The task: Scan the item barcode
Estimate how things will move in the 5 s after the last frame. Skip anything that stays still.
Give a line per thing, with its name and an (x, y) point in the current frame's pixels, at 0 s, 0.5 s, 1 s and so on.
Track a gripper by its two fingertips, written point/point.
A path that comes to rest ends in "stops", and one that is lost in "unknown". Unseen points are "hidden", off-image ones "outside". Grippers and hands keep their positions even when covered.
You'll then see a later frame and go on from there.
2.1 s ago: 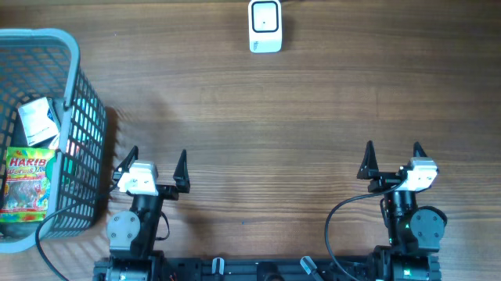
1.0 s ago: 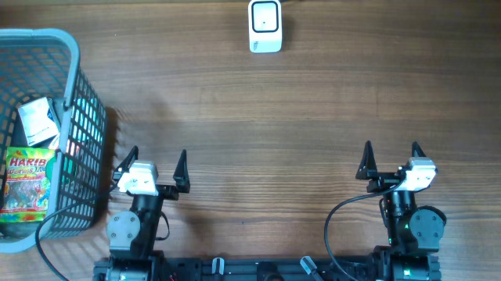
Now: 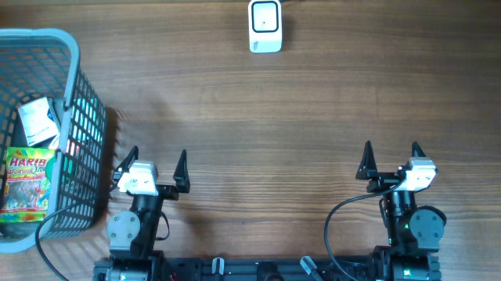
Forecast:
robot's left gripper: (141, 148)/(182, 151) (142, 148)/(183, 151) (145, 145)/(186, 152) (150, 128)/(192, 137) (190, 125)/(220, 149) (161, 68)/(198, 66) (33, 82)/(56, 40) outside/(4, 117) (37, 183)/(48, 141) (49, 187)/(60, 148) (64, 190)/(73, 157)

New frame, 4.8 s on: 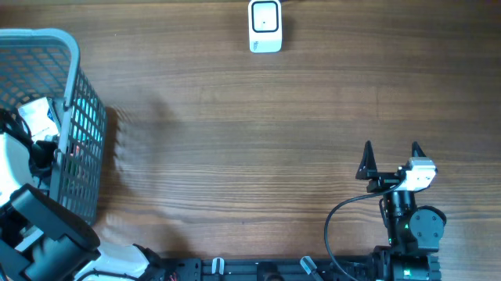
small jar with green lid: hidden hidden (41, 154) (30, 133) (58, 114) (116, 105) (212, 94) (265, 108) (278, 120) (274, 130) hidden
robot's left gripper: (63, 192)/(73, 155) (73, 193)/(81, 162) (66, 182)/(73, 159) (5, 146)/(12, 113) (33, 121)/(39, 89) (106, 107)/(124, 86) (193, 91)/(220, 79) (255, 101)/(281, 96) (272, 119)/(293, 108) (266, 141)/(277, 116) (271, 139)/(300, 109)

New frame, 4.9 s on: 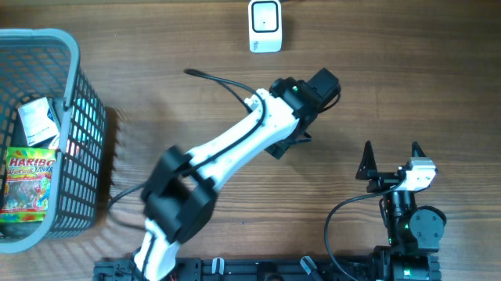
Haribo candy bag: (27, 184) (27, 184) (27, 184) (27, 184) (27, 184) (21, 176) (52, 123) (145, 84) (225, 141) stops
robot's left gripper: (273, 147)/(295, 116) (148, 105)/(185, 68) outside (13, 194)/(16, 150) (37, 207)/(40, 168) (41, 188)/(41, 188) outside (198, 115)/(198, 115) (230, 142)/(230, 142) (161, 105)/(196, 68) outside

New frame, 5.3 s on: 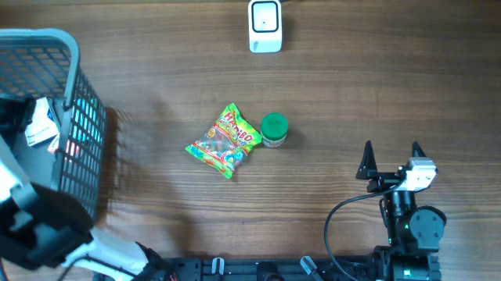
small pink pack: (63, 146) (63, 146) (64, 148) (67, 161) (60, 173) (60, 173) (60, 173) (123, 157) (218, 133) (306, 111) (300, 117)
robot's left gripper: (14, 161)/(29, 120) (47, 161)/(54, 125) (71, 166)/(70, 133) (70, 167)/(69, 149) (3, 170)/outside (51, 191)/(45, 153) (65, 192)/(61, 162) (24, 185)/(19, 169) (121, 111)/(123, 95) (294, 102)/(309, 93) (295, 125)/(319, 112)

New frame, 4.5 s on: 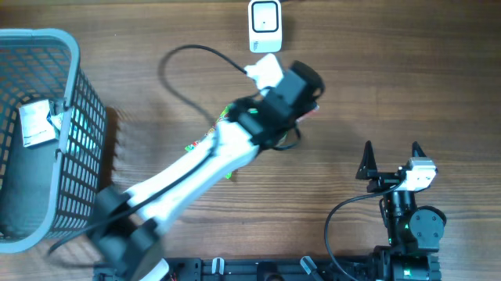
small pink pack: (306, 111) (301, 116) (295, 122) stops
teal wipes packet: (73, 131) (73, 131) (73, 131) (73, 131) (73, 131) (73, 131) (63, 122) (68, 92) (261, 125) (297, 175) (290, 175)
robot's left gripper: (291, 100)/(305, 90) (295, 124)/(317, 112) (237, 58)/(279, 35) outside/(3, 79) (28, 141)/(63, 112) (59, 144)/(88, 118) (72, 139)/(73, 138) (37, 84)/(37, 83) (273, 142)/(274, 142) (297, 177)/(299, 178) (280, 163)/(315, 177)

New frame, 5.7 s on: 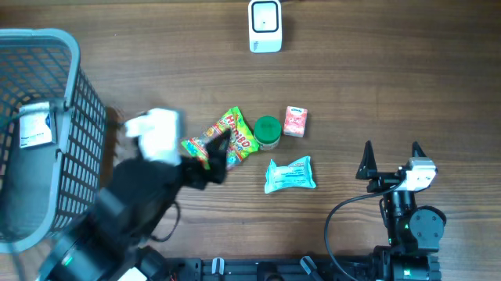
white and blue box: (37, 124) (37, 124) (37, 124) (37, 124) (37, 124) (37, 124) (37, 124) (37, 123) (37, 122) (25, 101) (2, 59)
robot's left gripper: (179, 124)/(226, 131) (123, 127)/(175, 120) (68, 130)/(119, 105) (2, 117)/(54, 76) outside/(10, 90) (2, 148)/(25, 109) (6, 136)/(43, 114) (16, 133)/(51, 114) (29, 135)/(56, 119) (21, 129)/(42, 113) outside/(30, 54)

